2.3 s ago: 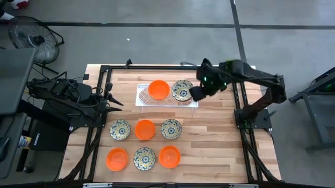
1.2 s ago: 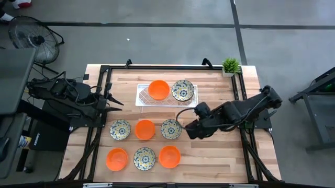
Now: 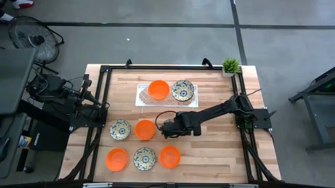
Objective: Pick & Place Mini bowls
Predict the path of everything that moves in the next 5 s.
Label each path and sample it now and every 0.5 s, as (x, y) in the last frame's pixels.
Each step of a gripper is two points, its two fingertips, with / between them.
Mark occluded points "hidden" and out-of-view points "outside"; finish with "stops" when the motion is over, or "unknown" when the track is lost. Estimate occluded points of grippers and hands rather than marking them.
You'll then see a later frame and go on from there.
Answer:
blue and yellow patterned bowl: (171, 129) (171, 129) (171, 129) (172, 130) (174, 125) (180, 103) (184, 87) (188, 80) (177, 81) (179, 87) (180, 88)
robot's right gripper: (179, 132)/(183, 132) (179, 134)/(183, 134) (178, 136)/(181, 136) (179, 133)/(179, 133) (184, 126)/(184, 126) (189, 104)/(189, 104) (191, 92)/(191, 92) (197, 85)/(197, 85) (187, 84)/(187, 84) (189, 89)/(189, 89) (190, 89)/(190, 89)

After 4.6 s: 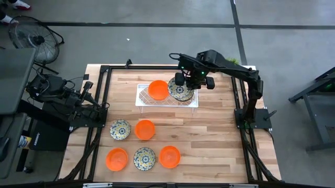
blue and yellow patterned bowl: (180, 88) (180, 88) (180, 88) (182, 85) (185, 81) (190, 87) (187, 86) (183, 88) (182, 90) stops
robot's right gripper: (189, 90)/(189, 90) (190, 89)/(190, 89) (190, 89)/(190, 89) (190, 89)/(190, 89) (195, 85)/(195, 85) (200, 90)/(200, 90) (194, 89)/(194, 89) (193, 90)/(193, 90) (191, 94)/(192, 94) (189, 93)/(192, 93) (191, 86)/(196, 88)

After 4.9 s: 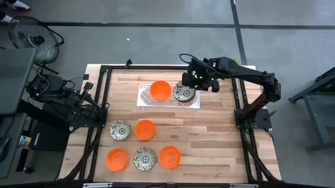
robot's left gripper: (101, 109)/(99, 113) (101, 109)/(99, 113) (102, 107)/(100, 111) (103, 103)/(102, 107) (104, 101)/(102, 105) (104, 99)/(103, 104) (104, 99)/(103, 104) (104, 99)/(103, 104) (104, 100)/(103, 104) (104, 101)/(103, 105) (103, 105)/(101, 109)
robot's right gripper: (190, 88)/(195, 89) (193, 83)/(197, 84) (198, 87)/(198, 87) (191, 92)/(191, 92) (191, 90)/(191, 90) (189, 83)/(189, 83) (194, 85)/(194, 85) (191, 97)/(191, 97) (190, 138)/(190, 138) (186, 161)/(186, 161) (179, 162)/(182, 162)

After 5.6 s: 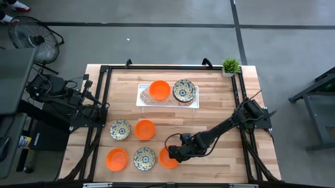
orange plastic bowl: (170, 157) (170, 157) (170, 156) (169, 157) (165, 142) (158, 119) (154, 102) (154, 92) (155, 84) (159, 78) (162, 77)
robot's left gripper: (103, 105)/(101, 109) (103, 105)/(101, 109) (103, 105)/(101, 109) (103, 105)/(101, 109) (103, 107)/(101, 111) (115, 101)/(113, 105) (118, 100)/(117, 104) (118, 100)/(117, 105) (104, 95)/(103, 100) stops
robot's right gripper: (178, 156)/(183, 156) (179, 156)/(183, 156) (180, 156)/(180, 156) (179, 156)/(179, 156) (178, 143)/(178, 143) (169, 110)/(169, 110) (164, 96)/(164, 96) (163, 89)/(163, 89) (165, 84)/(165, 84) (171, 75)/(171, 75) (171, 74)/(171, 74)

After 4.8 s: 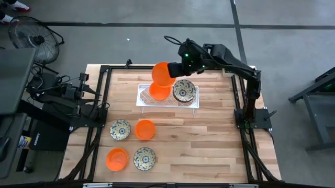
orange plastic bowl: (164, 74) (159, 82) (160, 84) (159, 85) (159, 87) (158, 87) (158, 87) (158, 87) (158, 89) stops
robot's right gripper: (175, 74)/(175, 74) (170, 81)/(170, 81) (170, 85)/(170, 85) (169, 87)/(169, 87) (170, 87)/(170, 87) (169, 88)/(169, 88) (169, 88)/(169, 88) (169, 88)/(169, 88) (167, 87)/(170, 88) (165, 87)/(168, 87) (162, 88)/(165, 87)

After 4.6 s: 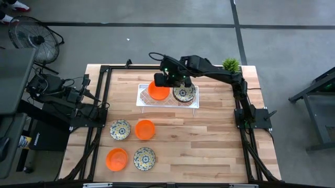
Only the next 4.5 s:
robot's left gripper: (102, 103)/(100, 107) (102, 103)/(100, 107) (102, 103)/(100, 107) (102, 103)/(100, 107) (102, 103)/(100, 107) (110, 112)/(108, 116) (111, 113)/(110, 116) (114, 116)/(114, 120) (119, 118)/(118, 123) (121, 117)/(120, 124)
robot's right gripper: (164, 87)/(167, 87) (162, 89)/(165, 89) (159, 109)/(162, 108) (161, 128)/(164, 127) (153, 143)/(155, 143) (163, 148)/(166, 148) (186, 145)/(189, 144) (194, 137)/(197, 136) (197, 136)/(200, 135) (200, 135)/(202, 134)

